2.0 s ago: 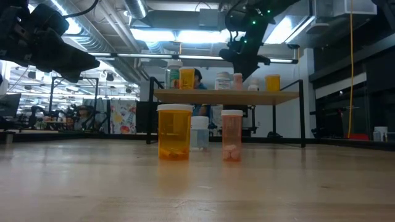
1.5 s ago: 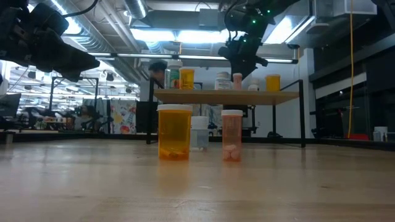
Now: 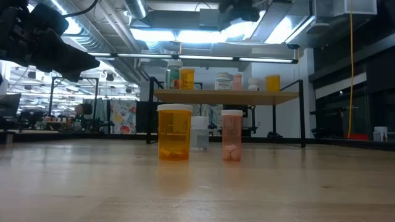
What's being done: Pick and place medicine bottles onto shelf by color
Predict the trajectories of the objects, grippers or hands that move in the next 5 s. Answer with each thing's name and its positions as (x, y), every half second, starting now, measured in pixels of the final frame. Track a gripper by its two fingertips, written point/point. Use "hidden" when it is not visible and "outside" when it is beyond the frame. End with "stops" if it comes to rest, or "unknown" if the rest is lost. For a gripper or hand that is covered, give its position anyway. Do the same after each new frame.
robot's right gripper: (222, 13)/(227, 23) outside/(189, 8) (218, 76)/(217, 83) (225, 89)/(223, 94) (224, 109)/(223, 111) (217, 99)/(216, 102) (228, 104)/(227, 106) (217, 93)/(215, 98) (223, 97)/(223, 106) (227, 104)/(227, 108) (231, 131)/(228, 129)

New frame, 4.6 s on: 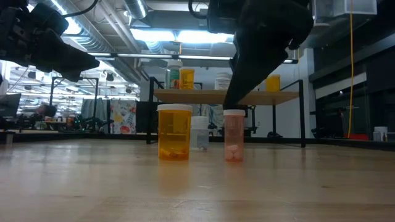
pink pill bottle: (234, 136) (234, 136) (232, 131) (228, 81) (238, 44) (259, 43) (263, 62) (261, 76) (268, 79) (273, 81) (272, 81)
robot's right gripper: (227, 105)/(226, 109) (230, 130)/(228, 128) (230, 129)/(229, 129) (227, 80)/(228, 79) (234, 38)/(237, 35) (268, 29)/(272, 28) (255, 63)/(260, 64) (261, 76)/(265, 77) (270, 79)/(274, 79) stops

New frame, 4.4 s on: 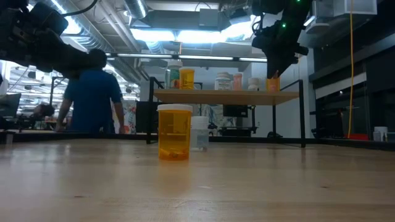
robot's left gripper: (98, 65)/(95, 62) (98, 65)/(95, 62) (98, 65)/(95, 62) (98, 65)/(95, 62) (99, 65)/(95, 62) (99, 64)/(95, 61) (97, 64)/(93, 60) (100, 77)/(97, 73) (111, 81)/(108, 79) stops
robot's right gripper: (269, 79)/(274, 79) (267, 79)/(272, 79) (267, 79)/(272, 79) (266, 79)/(274, 79) (256, 66)/(265, 67) (216, 4)/(221, 18) (226, 2)/(230, 18) (223, 37)/(230, 47) (197, 83)/(203, 84) (187, 104)/(195, 107) (193, 108)/(200, 109)

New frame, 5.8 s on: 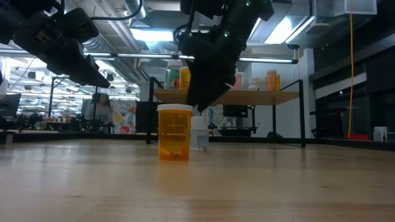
clear bottle with white cap: (199, 134) (199, 134) (199, 134) (197, 114) (211, 51) (220, 63) (218, 78) stops
robot's right gripper: (187, 107)/(199, 110) (194, 124)/(205, 123) (194, 123)/(202, 122) (192, 113)/(198, 114) (209, 38)/(214, 38) (217, 53)/(222, 54) (213, 75)/(218, 76) (211, 74)/(220, 75) (191, 24)/(200, 34) (167, 1)/(172, 22) (145, 55)/(152, 70)

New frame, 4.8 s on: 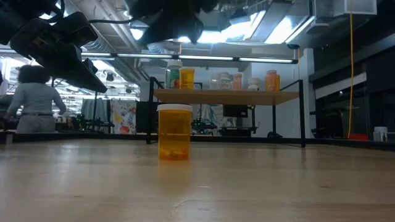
large amber pill bottle: (175, 132) (175, 132) (175, 132) (174, 132) (174, 132) (173, 132) (173, 132) (173, 132) (173, 132) (176, 126) (181, 110)
robot's right gripper: (133, 15)/(141, 40) (148, 64)/(155, 77) (155, 78)/(163, 86) (170, 93)/(172, 98) (168, 101)/(170, 103) (153, 90)/(162, 97) (150, 84)/(159, 96) (165, 100)/(169, 105) (170, 125)/(173, 123) (163, 129)/(169, 127) (167, 124)/(173, 124)

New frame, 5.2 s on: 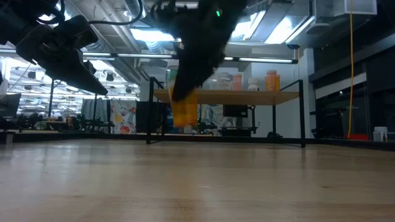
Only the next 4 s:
large amber pill bottle: (183, 104) (196, 45) (195, 60) (194, 76) (195, 80) (196, 82) stops
robot's left gripper: (106, 92)/(104, 90) (106, 92)/(104, 90) (107, 92)/(104, 91) (104, 96)/(102, 95) (104, 96)/(102, 95) (104, 96)/(102, 95) (104, 96)/(101, 95) (103, 97)/(101, 96) (113, 67)/(112, 65)
robot's right gripper: (175, 105)/(181, 105) (191, 46)/(196, 45) (189, 42)/(196, 43) (190, 75)/(196, 77) (191, 77)/(198, 79) (191, 77)/(198, 79) (189, 76)/(199, 80) (199, 58)/(210, 62) (236, 39)/(244, 44)

